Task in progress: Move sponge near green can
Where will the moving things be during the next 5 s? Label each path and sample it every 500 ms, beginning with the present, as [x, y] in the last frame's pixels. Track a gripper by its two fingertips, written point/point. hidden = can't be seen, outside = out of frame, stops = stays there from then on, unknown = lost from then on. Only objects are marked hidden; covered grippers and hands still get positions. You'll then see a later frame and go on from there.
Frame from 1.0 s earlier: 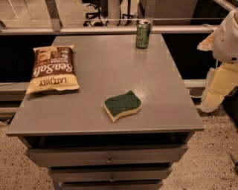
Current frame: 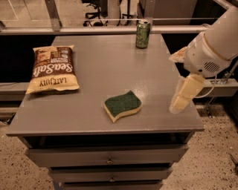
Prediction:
green and yellow sponge: [123, 106] [123, 106] [123, 106] [123, 106] [128, 100] [136, 91] [161, 76] [162, 71] [159, 63] [158, 57] [157, 51]
robot gripper: [173, 111]/[170, 59] [152, 115]/[148, 64] [132, 121]/[126, 71] [123, 122]/[119, 83] [124, 114]/[121, 84] [130, 102]/[130, 79] [153, 86]/[154, 64] [153, 81]/[155, 60] [150, 72]/[153, 54] [150, 65]/[154, 49] [150, 58]/[154, 43]

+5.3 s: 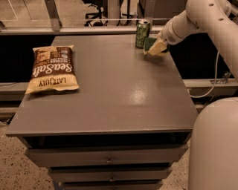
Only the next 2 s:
green and yellow sponge: [156, 47] [153, 45] [150, 45] [149, 51] [149, 52]
robot gripper: [149, 53]/[154, 39] [147, 52]/[151, 38] [144, 51]/[148, 37] [143, 57]/[148, 33] [144, 61]/[148, 30]

